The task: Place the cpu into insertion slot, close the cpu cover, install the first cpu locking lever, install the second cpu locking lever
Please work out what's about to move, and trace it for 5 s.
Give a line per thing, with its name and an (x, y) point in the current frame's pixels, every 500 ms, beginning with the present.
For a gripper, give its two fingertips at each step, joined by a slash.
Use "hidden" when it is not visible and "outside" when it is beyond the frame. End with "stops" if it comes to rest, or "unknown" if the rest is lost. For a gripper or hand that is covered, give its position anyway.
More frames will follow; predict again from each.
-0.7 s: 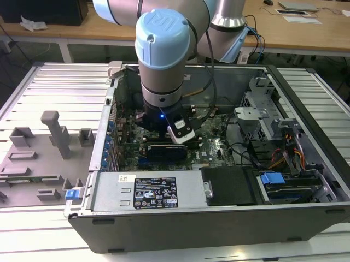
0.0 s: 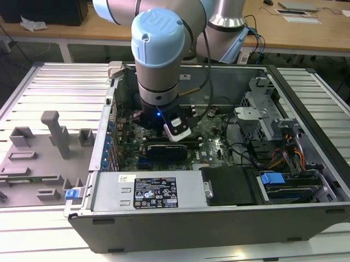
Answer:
gripper: (160, 133)/(160, 133) (159, 132)/(159, 132) (159, 133)/(159, 133) (159, 132)/(159, 132) (159, 125)/(159, 125) (159, 124)/(159, 124) (171, 124)/(171, 124) (175, 126)/(175, 126) stops

